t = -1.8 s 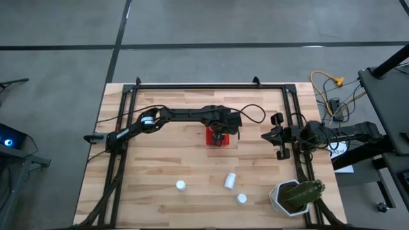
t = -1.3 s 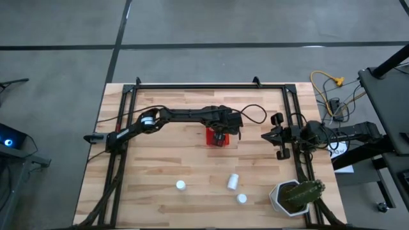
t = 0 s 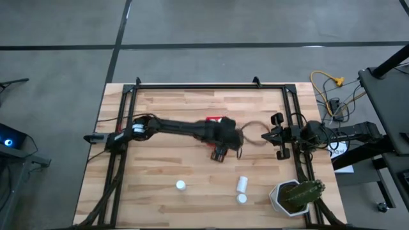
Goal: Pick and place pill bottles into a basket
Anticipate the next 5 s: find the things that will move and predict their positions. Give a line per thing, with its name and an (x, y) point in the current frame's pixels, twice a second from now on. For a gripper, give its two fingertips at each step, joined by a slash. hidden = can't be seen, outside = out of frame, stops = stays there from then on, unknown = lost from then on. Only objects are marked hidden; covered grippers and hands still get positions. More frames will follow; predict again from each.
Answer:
white pill bottle: (242, 185) (240, 184) (236, 183) (234, 182) (233, 181) (235, 182) stops
robot's left gripper: (231, 136)/(228, 146) (221, 164)/(217, 173) (203, 177)/(200, 188) (185, 182)/(184, 193) (183, 182)/(181, 193) (184, 181)/(183, 192) (183, 182)/(182, 193) (185, 183)/(184, 194) (184, 185)/(183, 195) (186, 185)/(185, 192) (197, 165)/(195, 172)

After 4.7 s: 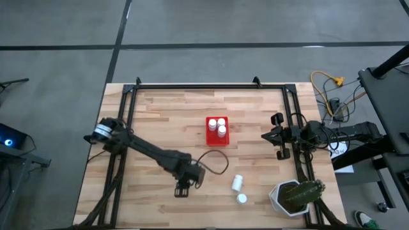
robot's left gripper: (190, 179)/(189, 187) (197, 157)/(195, 163) (212, 141)/(210, 148) (214, 131)/(212, 138) (217, 126)/(215, 133) (217, 127)/(215, 133) (216, 126)/(214, 133) (216, 126)/(214, 132) (218, 125)/(216, 132) stops

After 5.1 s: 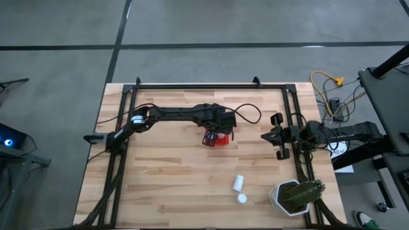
robot's left gripper: (219, 123)/(216, 133) (225, 137)/(221, 146) (221, 141)/(218, 152) (210, 142)/(209, 153) (194, 129)/(194, 140) (184, 122)/(185, 133) (167, 119)/(169, 129) (162, 127)/(163, 130) (160, 132)/(160, 132) stops

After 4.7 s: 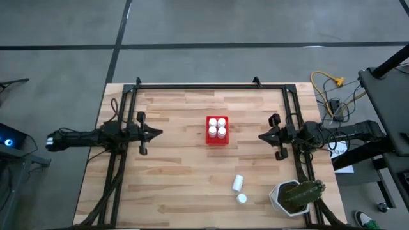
robot's right gripper: (258, 136)/(258, 136) (257, 132)/(257, 132) (248, 134)/(248, 134) (245, 138)/(245, 138) (245, 138)/(245, 138) (245, 138)/(245, 138) (245, 138)/(245, 138) (245, 138)/(245, 138) (245, 138)/(245, 138) (248, 142)/(248, 142) (249, 148)/(249, 148)

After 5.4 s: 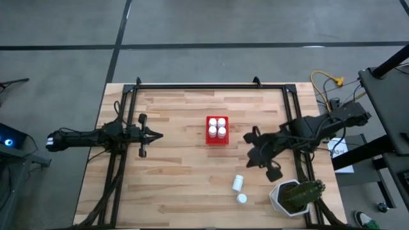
robot's right gripper: (247, 167)/(247, 167) (247, 181)/(247, 181) (248, 191)/(248, 191) (248, 192)/(245, 187) (250, 201)/(244, 193) (247, 205)/(241, 197) stops

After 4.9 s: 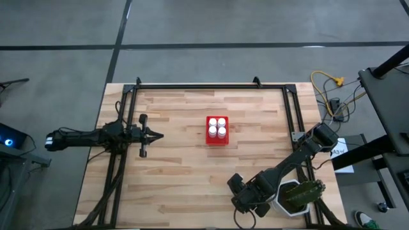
robot's right gripper: (245, 203)/(239, 197) (244, 203)/(239, 197) (243, 203)/(239, 198) (244, 199)/(239, 193) (234, 184)/(230, 179) (224, 156)/(221, 151) (220, 143)/(216, 138) (215, 140)/(211, 135) (213, 139)/(210, 134) stops

